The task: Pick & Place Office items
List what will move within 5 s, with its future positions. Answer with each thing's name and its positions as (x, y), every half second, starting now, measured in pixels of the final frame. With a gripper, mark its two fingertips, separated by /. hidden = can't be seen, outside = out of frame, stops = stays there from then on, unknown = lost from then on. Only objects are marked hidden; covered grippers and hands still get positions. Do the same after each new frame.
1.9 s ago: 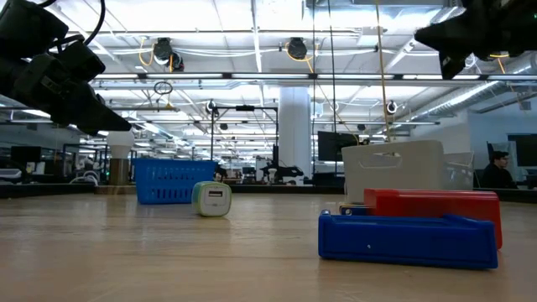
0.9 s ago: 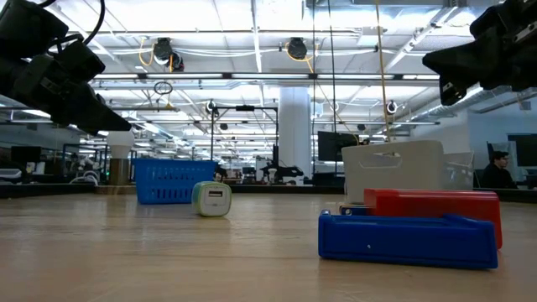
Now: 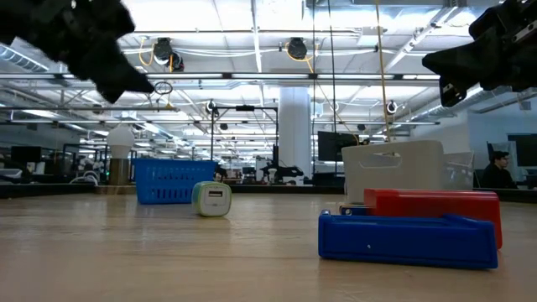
flat blue plastic case: (408, 241) (408, 241) (408, 241) (408, 241) (409, 241) (410, 241) (363, 229) (237, 231) (109, 277) (109, 277) (124, 274)
red power adapter: (430, 218) (430, 218) (430, 218) (430, 218) (433, 218) (441, 218) stops
robot's left gripper: (155, 88)/(154, 88) (220, 16)/(218, 10) (324, 91)/(334, 53) (332, 160)/(343, 136) (348, 221)/(361, 215) (368, 243)/(382, 236) (339, 256)/(340, 255) (278, 144)/(267, 136) (269, 139)/(263, 135) (127, 121)/(73, 101) (102, 233)/(96, 232)
robot's right gripper: (424, 81)/(423, 82) (424, 84)/(423, 85) (424, 90)/(423, 91) (424, 92)/(423, 93) (423, 94)/(422, 95) stops

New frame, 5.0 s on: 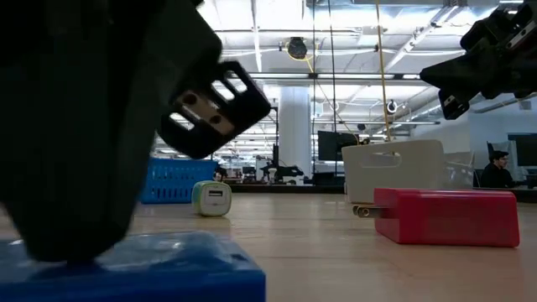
flat blue plastic case: (124, 274) (158, 234) (151, 220) (148, 218) (148, 218) (155, 216) hidden hidden hidden (134, 47) (134, 40)
robot's left gripper: (102, 233)/(96, 232) (147, 245)/(146, 246) (174, 183)/(170, 183) (181, 180)/(167, 178) (178, 223)/(151, 240) (163, 220)/(145, 226) outside outside (144, 17)/(139, 6) (139, 62)/(131, 53) (137, 77)/(129, 69)
robot's right gripper: (421, 96)/(420, 98) (421, 98)/(420, 99) (421, 98)/(420, 99) (421, 98)/(420, 99) (421, 98)/(420, 99) (422, 98)/(421, 99) (422, 98)/(421, 99) (411, 88)/(411, 88) (407, 104)/(406, 105) (413, 63)/(412, 64) (407, 92)/(406, 93)

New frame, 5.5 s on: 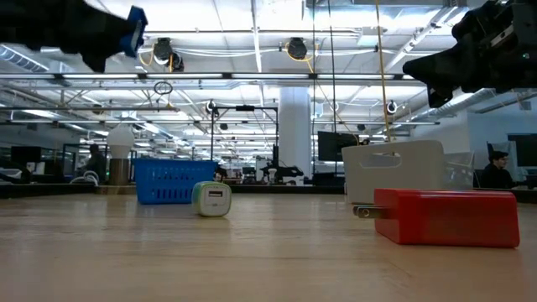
flat blue plastic case: (134, 32) (162, 28) (179, 104) (177, 156) hidden hidden hidden hidden hidden hidden hidden
robot's left gripper: (143, 39)/(136, 28) (166, 29)/(166, 20) (185, 112)/(186, 109) (180, 159)/(180, 160) (175, 183)/(174, 186) (175, 182)/(174, 187) (175, 155)/(170, 157) (171, 42)/(170, 40) outside (121, 35)/(121, 35) (122, 70)/(121, 70)

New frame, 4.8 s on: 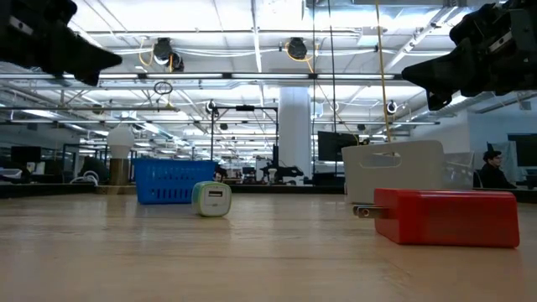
robot's left gripper: (121, 59)/(121, 59) (124, 75)/(123, 75) (124, 82)/(123, 81) (124, 83)/(123, 83) (124, 84)/(123, 83) (125, 83)/(125, 83) (125, 83)/(124, 83) (125, 85)/(124, 84) stops
robot's right gripper: (405, 105)/(404, 106) (398, 62)/(397, 63) (378, 55)/(377, 56) (390, 70)/(375, 90) (410, 108)/(381, 131) (442, 92)/(398, 122) (466, 126)/(415, 148) (448, 197)/(401, 200) (435, 231)/(390, 219) (427, 227)/(397, 221) (404, 38)/(374, 66)

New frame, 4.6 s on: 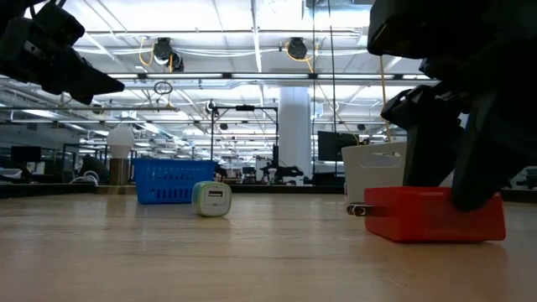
red power adapter: (433, 215) hidden hidden (437, 3) (441, 29) (442, 23) (442, 17) (428, 54) (415, 91) hidden hidden
robot's right gripper: (424, 226)/(395, 221) outside/(370, 20) outside (451, 5)/(430, 24) (455, 35)/(434, 50) (456, 43)/(436, 58) (456, 23)/(436, 40) (421, 31)/(414, 42) (411, 84)/(410, 89) (414, 140)/(415, 140) (415, 178)/(416, 176)

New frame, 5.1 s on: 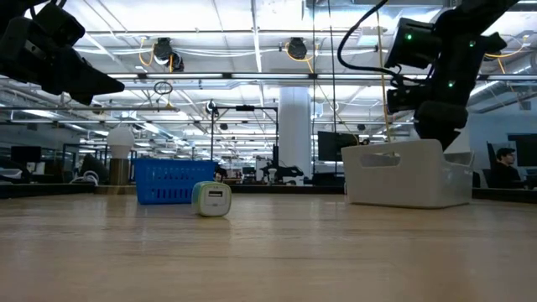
robot's left gripper: (124, 88)/(123, 87) (123, 88)/(123, 88) (123, 89)/(123, 88) (123, 89)/(123, 88) (124, 88)/(123, 87) (134, 98)/(134, 98) (183, 71)/(182, 71) (227, 90)/(212, 85) (232, 174)/(180, 184) (234, 196)/(195, 207) (234, 185)/(212, 192)
robot's right gripper: (414, 181)/(416, 179) (413, 181)/(415, 179) (391, 122)/(392, 128) (404, 54)/(403, 55) (426, 72)/(426, 73) (427, 94)/(427, 94) (431, 93)/(431, 93) (436, 91)/(436, 91) (441, 91)/(441, 91) stops

